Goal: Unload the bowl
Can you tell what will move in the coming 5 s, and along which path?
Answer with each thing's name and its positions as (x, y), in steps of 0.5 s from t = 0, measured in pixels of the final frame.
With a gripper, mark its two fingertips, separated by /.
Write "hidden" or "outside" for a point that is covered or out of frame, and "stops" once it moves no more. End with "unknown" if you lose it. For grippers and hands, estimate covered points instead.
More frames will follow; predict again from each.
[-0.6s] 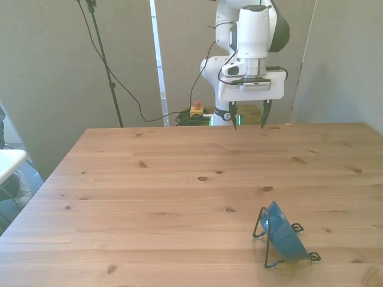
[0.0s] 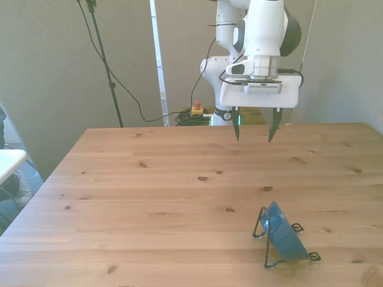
blue bowl: (283, 233) (283, 233) (283, 233) (283, 233) (283, 233) (283, 233) (284, 233) (286, 234) (289, 234) (297, 233) (316, 227)
gripper: (239, 140)/(268, 141) (254, 170)/(290, 177) (263, 190)/(301, 203) (264, 201)/(301, 218) (263, 206)/(299, 227) (268, 206)/(298, 225) (268, 207)/(282, 217) (272, 208)/(274, 209) (276, 206)/(276, 206) (284, 204)/(284, 204) (298, 200)/(298, 200)

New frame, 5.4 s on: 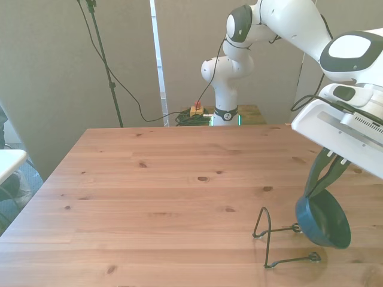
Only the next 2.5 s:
blue bowl: (323, 219) (323, 195) (304, 178) (286, 179) (282, 180) (279, 181)
gripper: (308, 194)/(308, 194) (314, 174)/(314, 174) (282, 166)/(282, 166) (263, 168)/(263, 168) (257, 171)/(259, 171) (258, 144)/(272, 145)

